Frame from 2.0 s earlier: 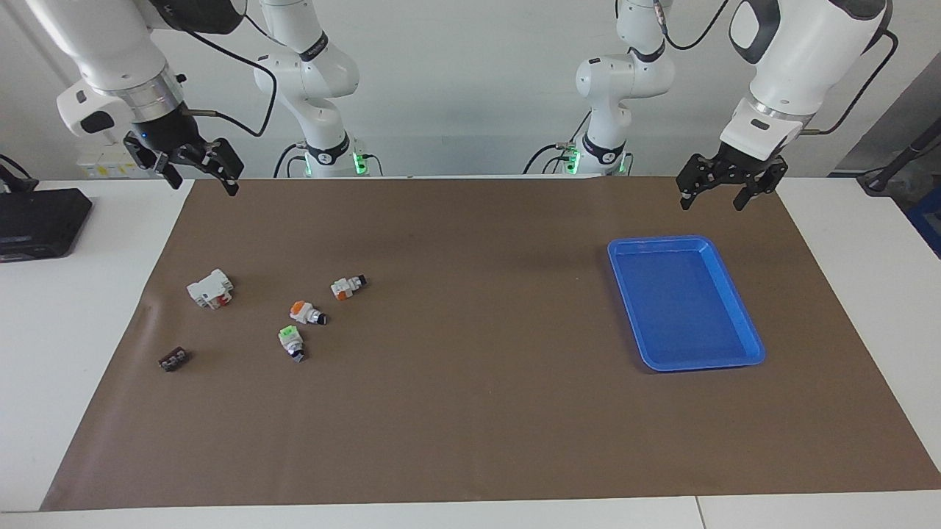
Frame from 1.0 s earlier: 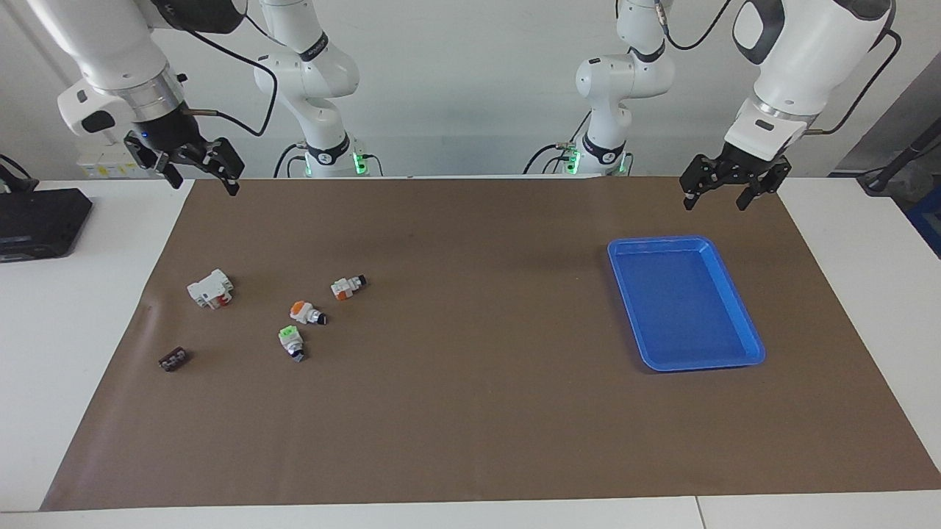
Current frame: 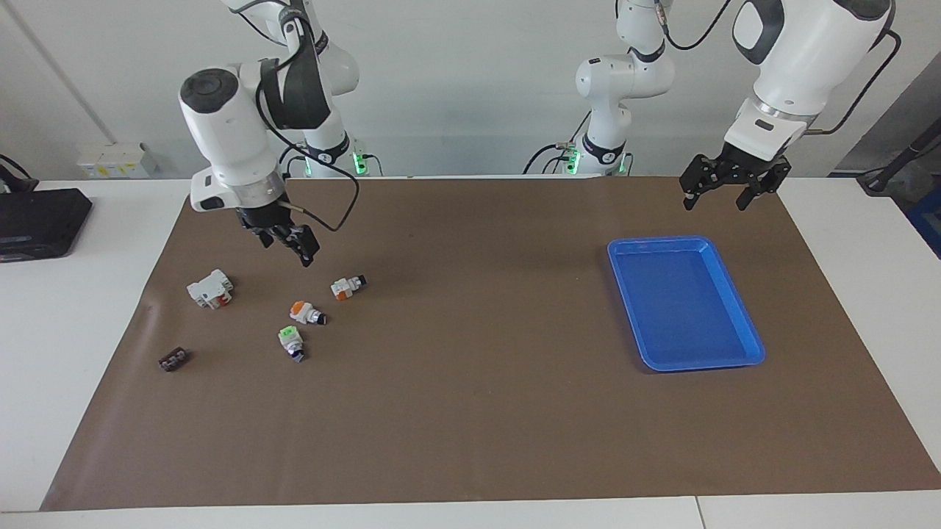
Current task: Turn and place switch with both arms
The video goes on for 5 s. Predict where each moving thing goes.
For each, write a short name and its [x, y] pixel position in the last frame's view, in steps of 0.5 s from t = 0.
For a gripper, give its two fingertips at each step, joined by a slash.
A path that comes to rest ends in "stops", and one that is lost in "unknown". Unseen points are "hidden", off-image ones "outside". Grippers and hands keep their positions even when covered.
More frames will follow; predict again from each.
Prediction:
white and orange switch with black knob: [348, 287] [348, 287] [348, 287] [349, 287] [350, 287] [359, 283] [424, 255] [492, 225] [525, 211] [539, 201] [550, 195]
robot's left gripper: [691, 206]/[740, 206] [691, 206]/[740, 206] [691, 206]/[740, 206] [691, 206]/[740, 206] [691, 206]/[740, 206] [691, 206]/[740, 206] [691, 206]/[740, 206] [691, 206]/[740, 206] [673, 205]/[723, 206] [629, 197]/[676, 206] [612, 190]/[647, 203]
robot's right gripper: [274, 247]/[311, 265] [322, 266]/[347, 291] [335, 266]/[352, 294] [335, 272]/[351, 300] [339, 274]/[353, 301] [352, 285]/[355, 296] [419, 263]/[421, 274] [494, 223]/[496, 234] [528, 211]/[529, 222] [543, 200]/[542, 212] [554, 196]/[553, 208]

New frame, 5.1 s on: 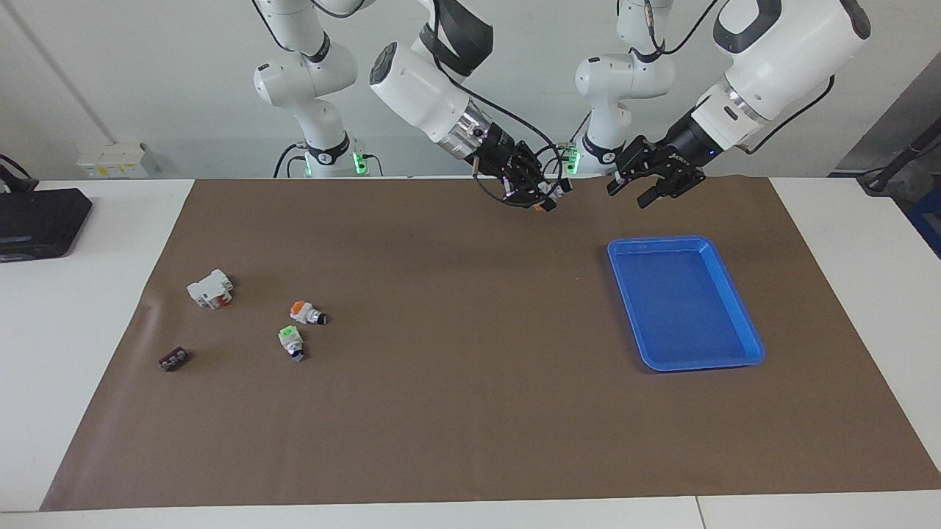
robot's left gripper: [612, 191]/[642, 203] [597, 184]/[616, 196] [579, 184]/[590, 192] [577, 185]/[587, 193] [566, 186]/[573, 191] [564, 188]/[570, 192] [565, 189]/[569, 191] [566, 190]/[569, 192] [566, 192]/[569, 193] [564, 196]/[566, 195] [562, 200]/[562, 197]

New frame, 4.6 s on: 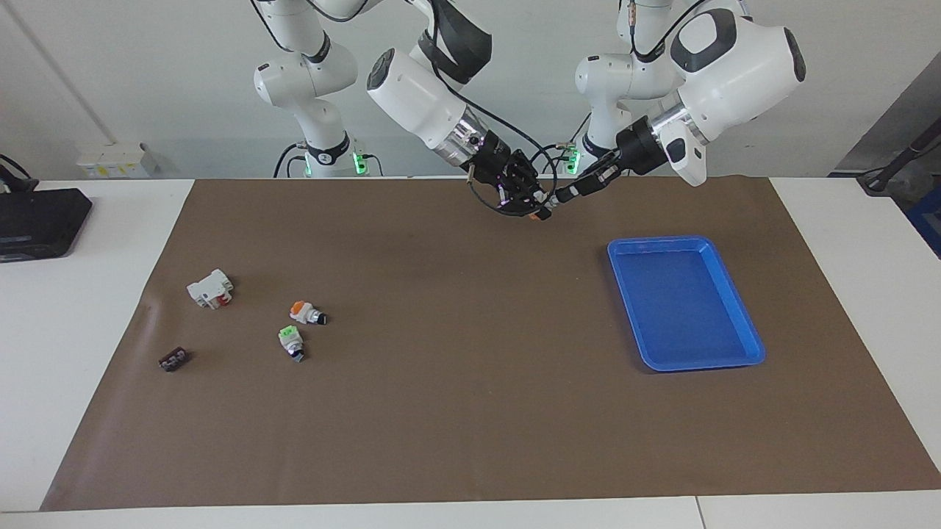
white and orange switch with black knob: [545, 206] [544, 209] [544, 210] [542, 212] [541, 212] [560, 221] [616, 240] [689, 260] [714, 280] [720, 294] [718, 292]
robot's left gripper: [563, 198]/[565, 196] [562, 200]/[562, 197] [562, 201]/[562, 198] [560, 203]/[560, 199] [555, 203]/[556, 199] [578, 221]/[579, 218] [634, 239]/[636, 237] [718, 260]/[720, 258] [741, 284]/[744, 283] [739, 290]/[743, 289] [731, 288]/[735, 287]
robot's right gripper: [549, 205]/[548, 217] [547, 207]/[546, 219] [547, 207]/[545, 220] [543, 208]/[543, 222] [522, 193]/[535, 219] [468, 175]/[487, 197] [400, 199]/[427, 219] [309, 226]/[343, 241] [240, 224]/[288, 233] [158, 180]/[211, 187] [174, 203]/[226, 211]

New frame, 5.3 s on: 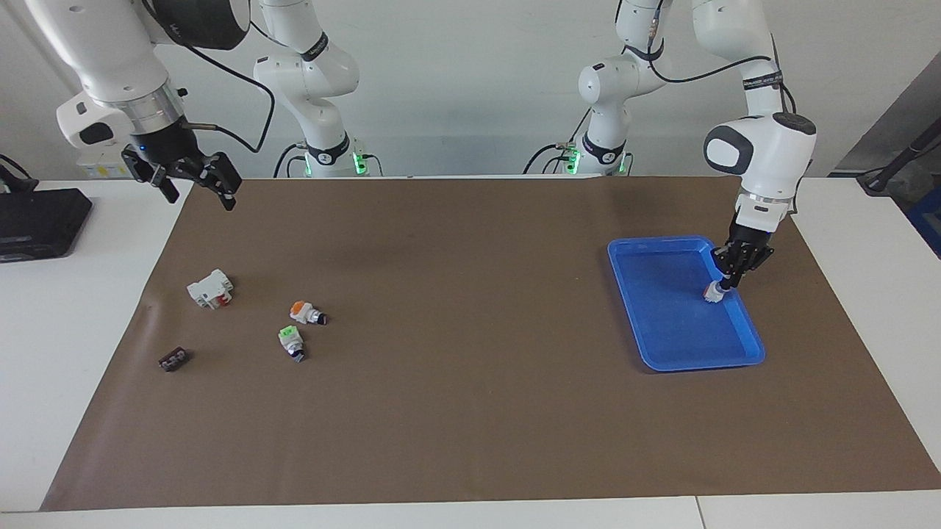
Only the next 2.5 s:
robot's left gripper: [729, 287]/[735, 286] [723, 278]/[748, 277] [674, 277]/[701, 277] [659, 243]/[693, 243] [687, 212]/[725, 211] [695, 208]/[747, 206]

